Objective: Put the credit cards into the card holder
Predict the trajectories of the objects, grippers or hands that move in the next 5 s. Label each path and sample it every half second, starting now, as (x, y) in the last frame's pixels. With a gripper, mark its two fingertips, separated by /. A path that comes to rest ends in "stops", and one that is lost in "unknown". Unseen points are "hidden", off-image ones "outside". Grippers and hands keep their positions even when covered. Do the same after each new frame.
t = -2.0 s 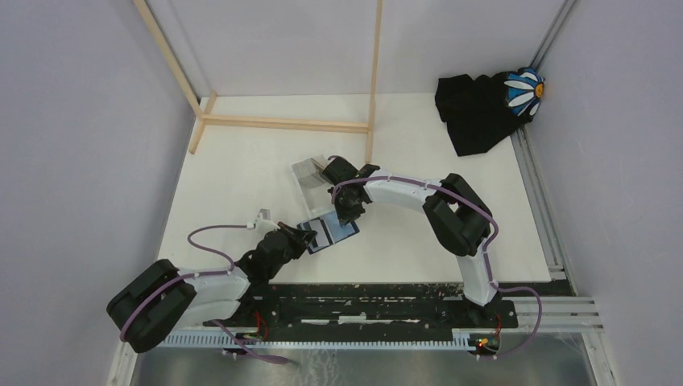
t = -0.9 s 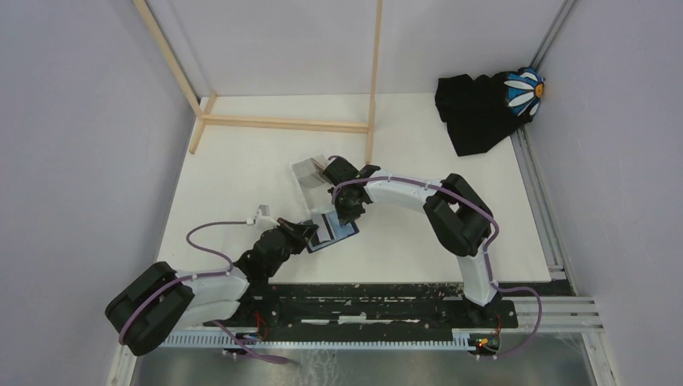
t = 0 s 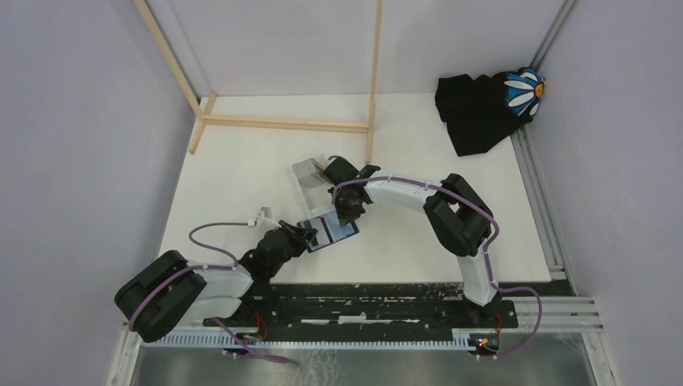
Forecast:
robot's right gripper: (342, 224)/(344, 224) (342, 224)/(344, 224) (342, 225)/(345, 224) (342, 225)/(345, 224) (342, 226)/(345, 225) (339, 225)/(345, 223) (337, 224)/(346, 221) (341, 220)/(351, 216) (350, 217)/(359, 213) (355, 215)/(365, 212) (354, 215)/(369, 210)

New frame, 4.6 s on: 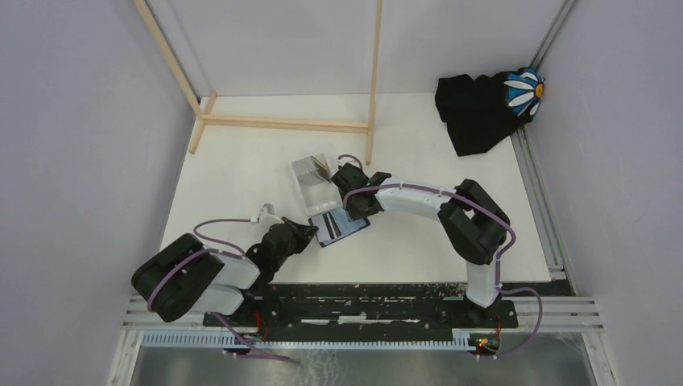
robot's left gripper: (316, 227)/(316, 227) (316, 226)/(316, 226) (317, 225)/(317, 225) (321, 223)/(321, 223) (323, 223)/(323, 223) (323, 225)/(323, 225) (324, 223)/(324, 223) stops

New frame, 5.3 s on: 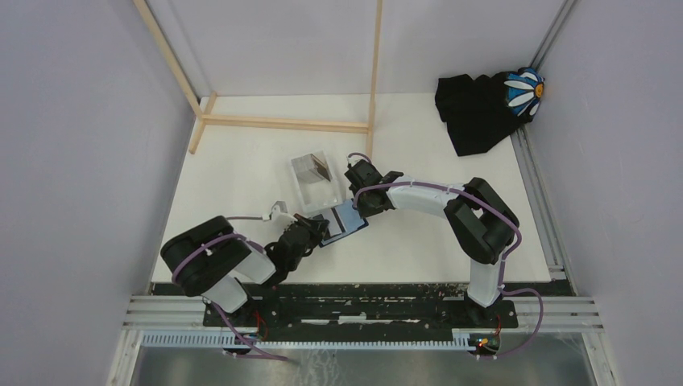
robot's left gripper: (328, 220)/(328, 220) (331, 223)/(331, 223) (330, 230)/(330, 230) (329, 232)/(329, 232) (332, 231)/(332, 231) (330, 231)/(330, 231) (326, 232)/(326, 232) (330, 230)/(330, 230) (331, 230)/(331, 230) (332, 233)/(332, 233) (337, 231)/(337, 231)

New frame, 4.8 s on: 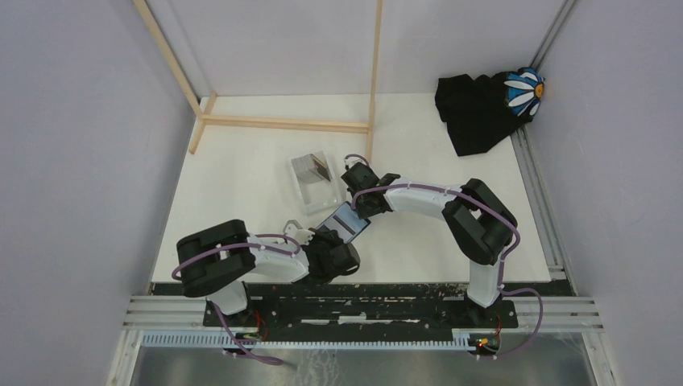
robot's right gripper: (362, 214)/(367, 212) (362, 215)/(367, 213) (361, 215)/(366, 213) (357, 222)/(363, 220) (358, 226)/(364, 223) (358, 226)/(364, 224) (363, 226)/(369, 223) (358, 226)/(368, 222) (354, 229)/(364, 225) stops

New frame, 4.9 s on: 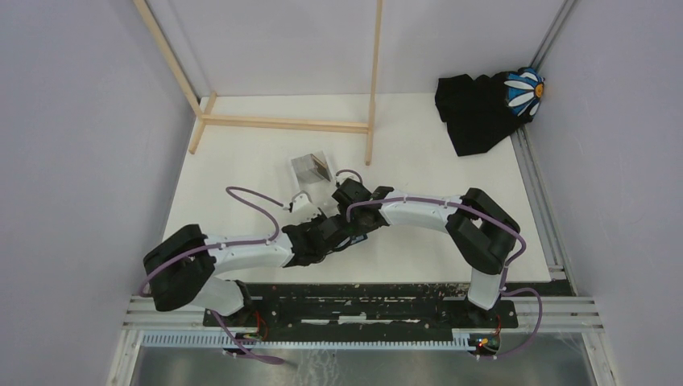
robot's left gripper: (331, 228)/(334, 227) (312, 244)/(314, 242) (310, 246)/(312, 244) (304, 240)/(311, 235) (288, 223)/(296, 215) (282, 216)/(291, 209) (281, 211)/(290, 204) (281, 206)/(289, 198) (283, 205)/(292, 198) stops
robot's right gripper: (352, 234)/(363, 230) (352, 234)/(362, 230) (350, 234)/(361, 230) (336, 211)/(348, 205) (307, 178)/(319, 172) (307, 169)/(319, 165) (306, 171)/(318, 168) (308, 172)/(318, 170) (307, 172)/(315, 170) (308, 171)/(314, 170) (307, 166)/(312, 165)

